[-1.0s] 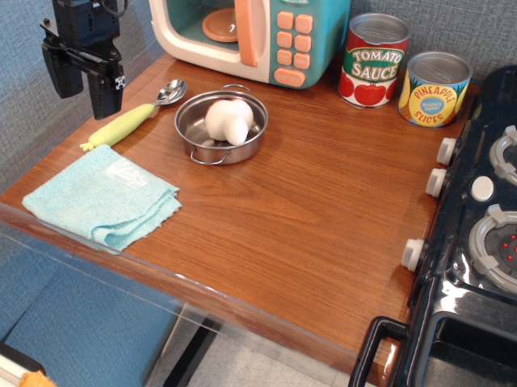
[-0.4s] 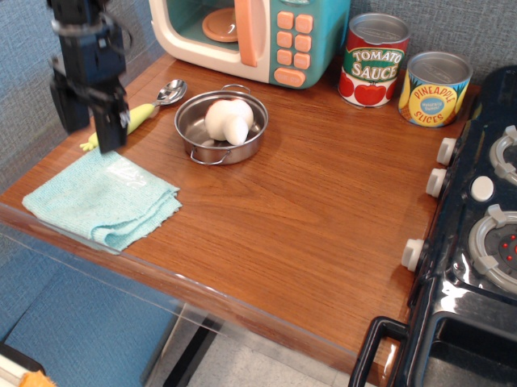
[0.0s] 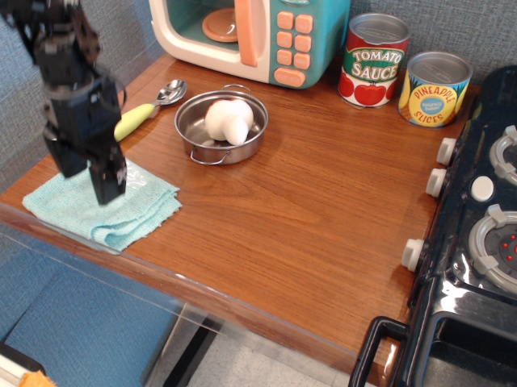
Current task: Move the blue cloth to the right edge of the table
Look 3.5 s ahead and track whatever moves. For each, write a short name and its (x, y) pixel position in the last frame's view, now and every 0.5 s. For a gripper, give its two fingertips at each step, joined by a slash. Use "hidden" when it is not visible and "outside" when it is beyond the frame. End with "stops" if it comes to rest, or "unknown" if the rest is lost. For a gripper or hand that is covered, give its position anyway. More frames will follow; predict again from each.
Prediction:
light blue folded cloth: (102, 198) (102, 198) (102, 198) (171, 230) (288, 282) (319, 274) (322, 241) (322, 241)
black robot gripper: (74, 174)/(109, 201) (69, 186)/(107, 212) (65, 198)/(104, 223) (132, 230)/(179, 253) (242, 280)/(301, 303) (277, 266)/(339, 292) (282, 239)/(341, 260) (298, 161)/(362, 185)

